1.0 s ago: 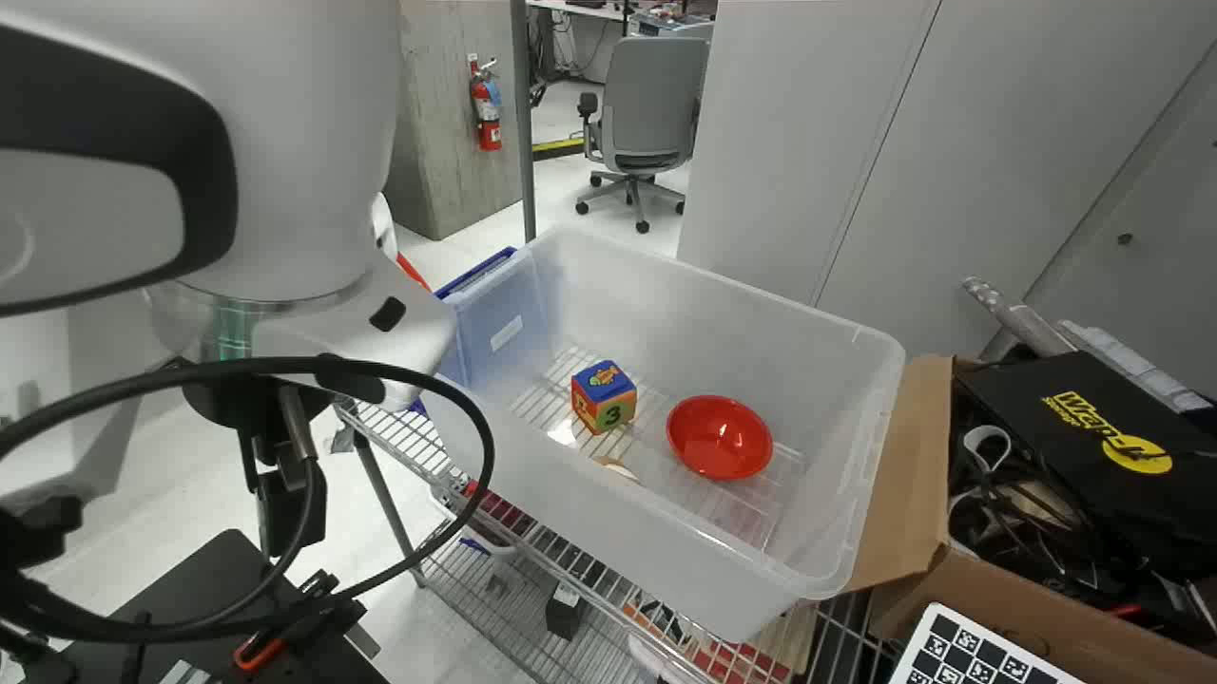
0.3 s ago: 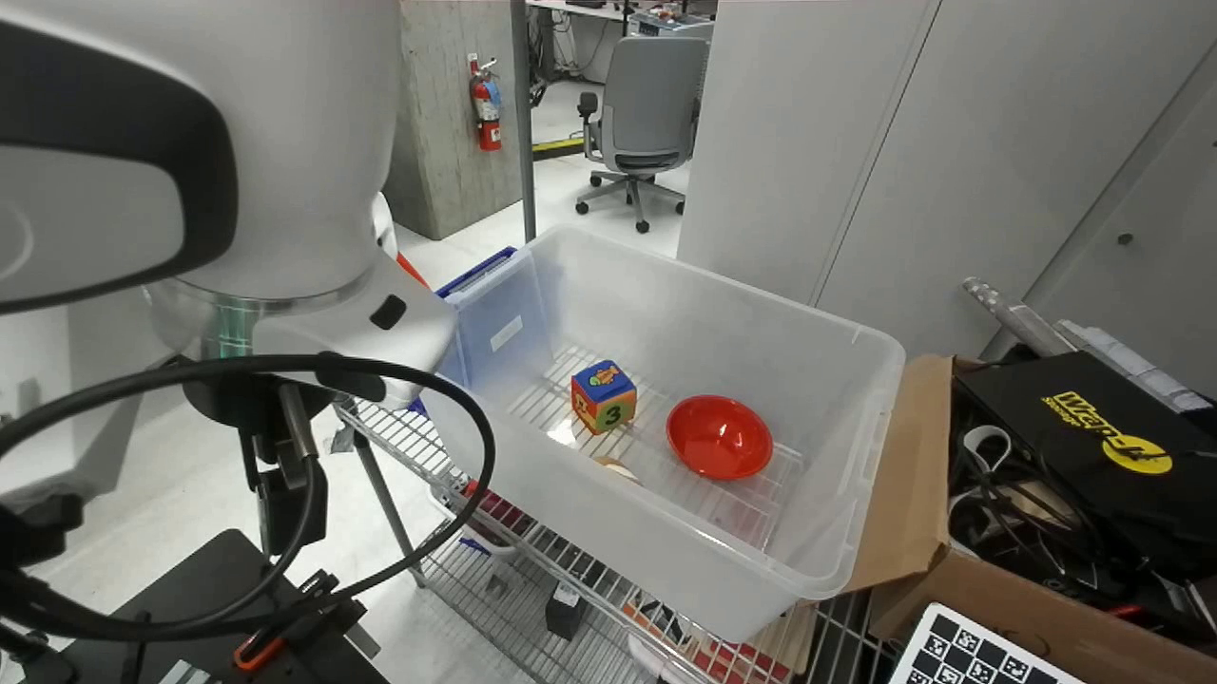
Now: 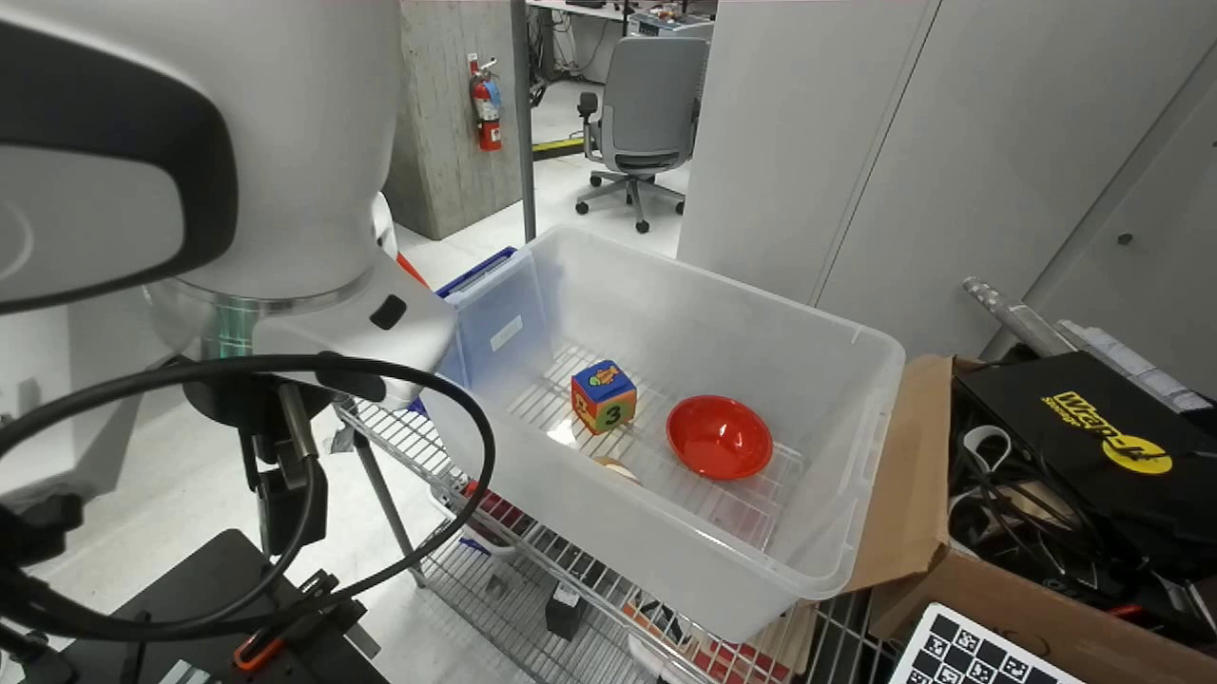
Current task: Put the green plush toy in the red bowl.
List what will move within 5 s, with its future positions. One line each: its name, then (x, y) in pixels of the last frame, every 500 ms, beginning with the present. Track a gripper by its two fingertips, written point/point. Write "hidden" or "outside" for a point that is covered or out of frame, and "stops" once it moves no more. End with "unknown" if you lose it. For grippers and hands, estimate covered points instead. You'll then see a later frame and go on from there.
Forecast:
green plush toy: hidden hidden hidden hidden hidden hidden hidden hidden (534, 424) (570, 396) (666, 382)
gripper: (288, 536)/(259, 434) (334, 482)/(302, 385) (500, 350)/(462, 272) (581, 330)/(561, 264) (593, 396)/(575, 340) (569, 450)/(548, 400) (560, 479)/(533, 436) (553, 485)/(540, 465) (536, 461)/(529, 452) (570, 402)/(563, 393) (689, 387)/(683, 376)

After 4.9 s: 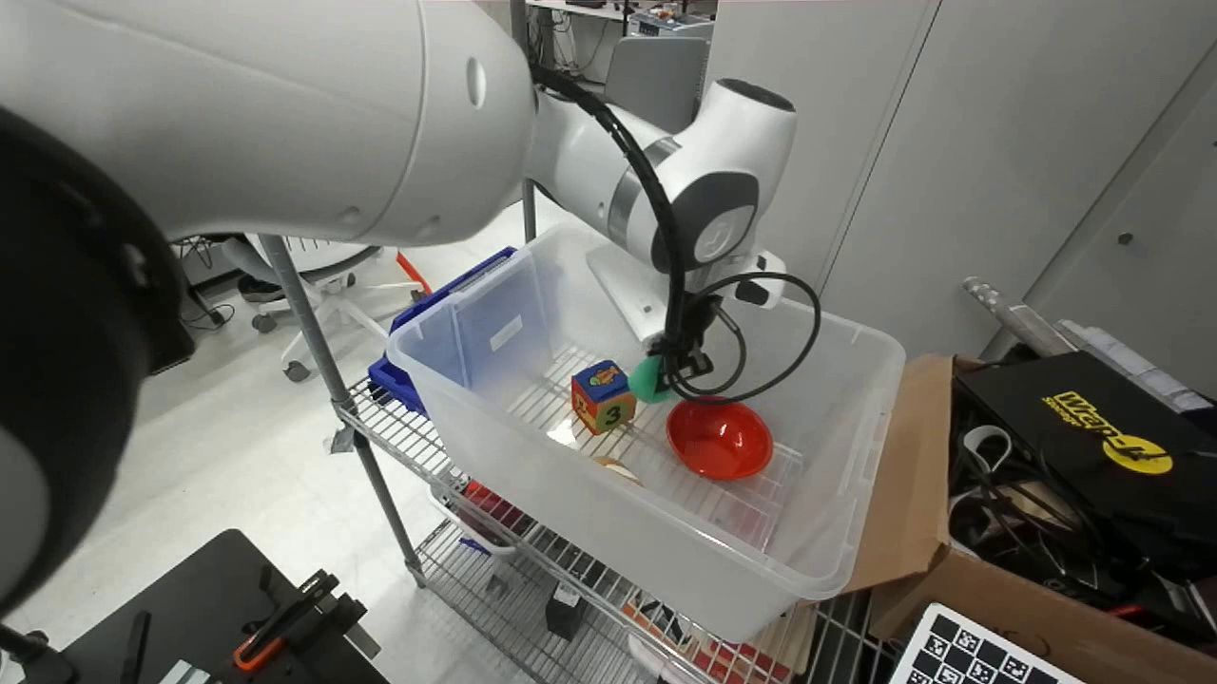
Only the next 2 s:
green plush toy: (652, 380) (706, 387) (702, 427) (697, 428) (707, 435)
gripper: (659, 389)/(652, 379) (724, 391)/(720, 380) (712, 436)/(710, 425) (703, 445)/(699, 415) (709, 427)/(707, 379)

